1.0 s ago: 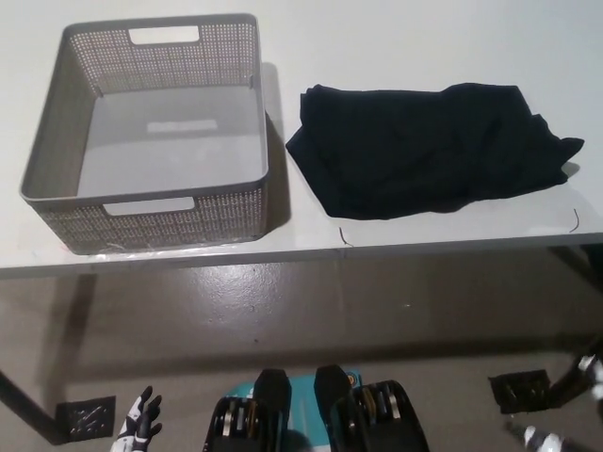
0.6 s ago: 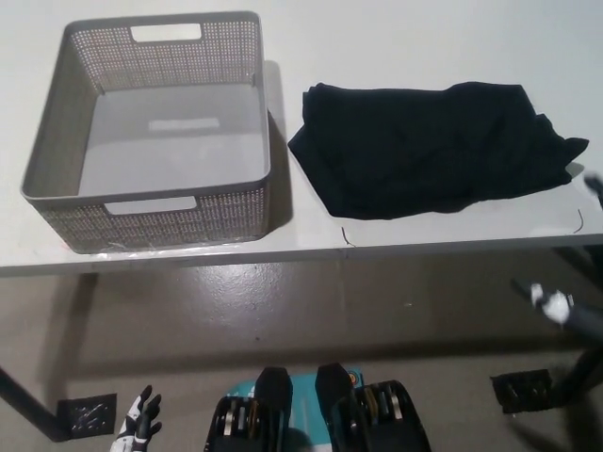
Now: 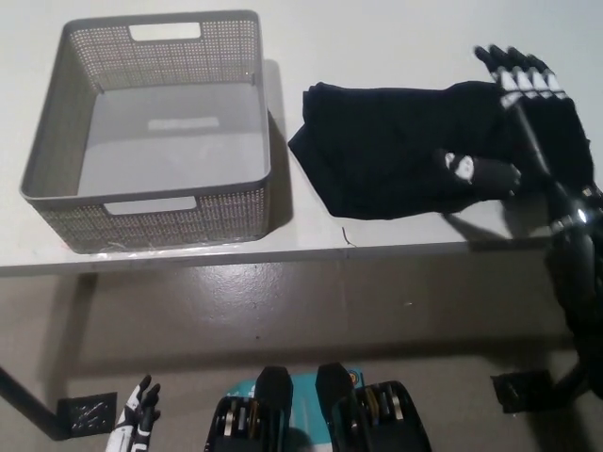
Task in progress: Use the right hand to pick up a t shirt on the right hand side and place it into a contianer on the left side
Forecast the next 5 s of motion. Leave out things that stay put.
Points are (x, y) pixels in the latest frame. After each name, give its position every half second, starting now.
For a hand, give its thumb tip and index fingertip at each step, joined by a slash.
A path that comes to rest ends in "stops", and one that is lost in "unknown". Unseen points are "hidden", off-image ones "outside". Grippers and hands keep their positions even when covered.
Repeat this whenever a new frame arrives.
black t-shirt: (422, 148) (422, 148) (422, 148) (425, 151) (424, 149) (423, 141) (426, 144) (436, 152) (449, 142) (442, 92) (380, 24)
left robot hand: (158, 413)/(149, 377) (156, 393)/(150, 357) (157, 389)/(149, 354) (159, 384)/(150, 349) (161, 379)/(155, 345) (171, 380)/(164, 346) (175, 381)/(168, 346) (177, 382)/(170, 347) (178, 386)/(172, 351) (181, 391)/(175, 356) (200, 389)/(196, 353)
right robot hand: (437, 155)/(477, 50) (420, 175)/(447, 77) (420, 183)/(447, 89) (422, 207)/(451, 125) (418, 208)/(449, 137) (420, 192)/(448, 136) (445, 173)/(471, 143) (463, 156)/(491, 134) (491, 120)/(519, 112) (492, 72)/(516, 82) outside

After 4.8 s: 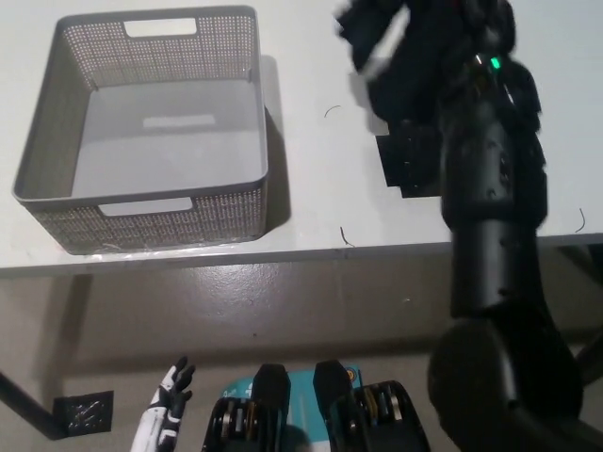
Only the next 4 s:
black t-shirt: (421, 33) (318, 9) (229, 58) (179, 121) (170, 134) stops
left robot hand: (189, 393)/(185, 358) (216, 383)/(214, 347) (253, 387)/(247, 346) (260, 386)/(259, 347) (259, 394)/(259, 352) (242, 401)/(242, 361) (236, 403)/(234, 362) (209, 410)/(210, 375) (191, 423)/(190, 390)
right robot hand: outside outside (229, 3)/(267, 0) (140, 59)/(175, 25) (102, 74)/(132, 14) (162, 49)/(195, 2) (300, 144)/(311, 14) (492, 403)/(527, 305) outside

